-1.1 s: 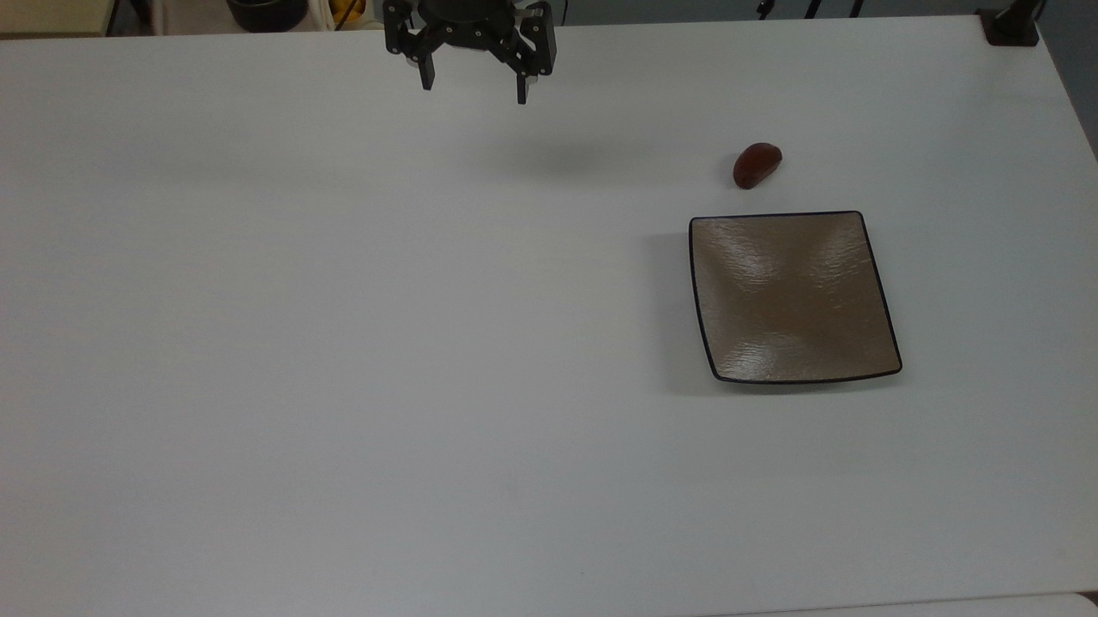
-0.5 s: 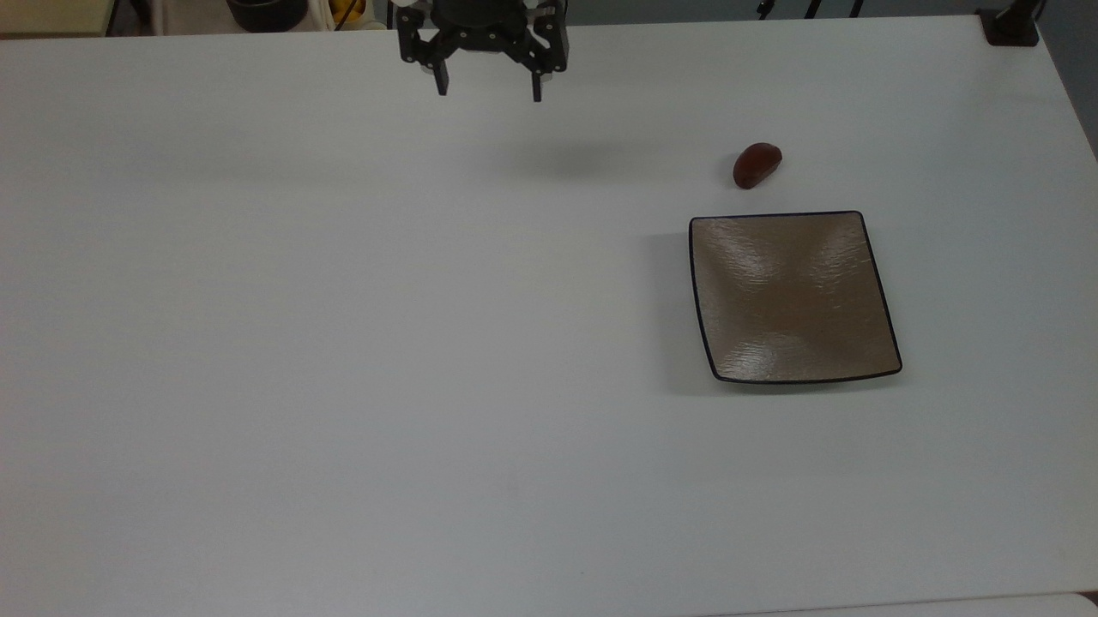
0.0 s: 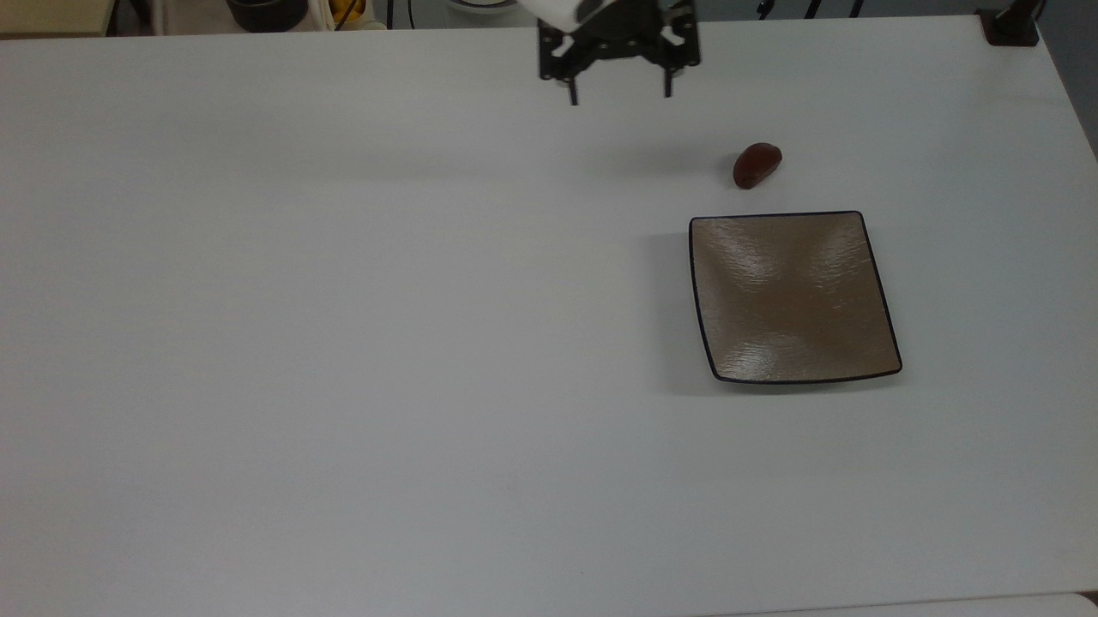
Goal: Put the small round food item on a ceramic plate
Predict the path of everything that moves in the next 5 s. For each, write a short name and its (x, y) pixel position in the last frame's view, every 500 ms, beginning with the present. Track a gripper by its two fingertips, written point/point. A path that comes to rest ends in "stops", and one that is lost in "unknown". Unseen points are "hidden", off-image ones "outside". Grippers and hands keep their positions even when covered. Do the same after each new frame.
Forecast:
small reddish-brown food item: (757, 165) (757, 165) (757, 165) (758, 165) (766, 168) (791, 168) (833, 172) (813, 240) (793, 310) (805, 315) (806, 315)
gripper: (581, 99)/(665, 93) (721, 90)/(802, 80) (747, 112)/(822, 125) (740, 146)/(808, 161) (746, 166)/(794, 177) (772, 173)/(795, 178) (819, 168)/(849, 172) (792, 245)/(828, 251) (761, 262)/(833, 278) (740, 231)/(820, 246) (609, 145)/(684, 146)

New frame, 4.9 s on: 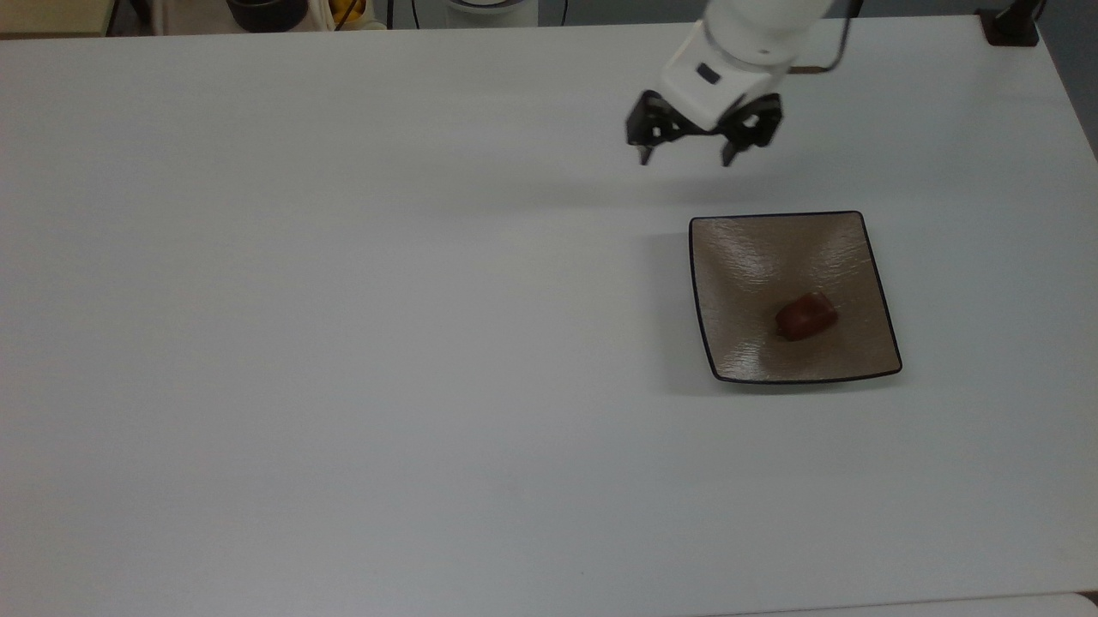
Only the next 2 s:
gripper: (652, 160)/(727, 163) (491, 76)/(575, 79) (446, 50)/(532, 53) (426, 79)/(511, 85) (411, 81)/(498, 89)

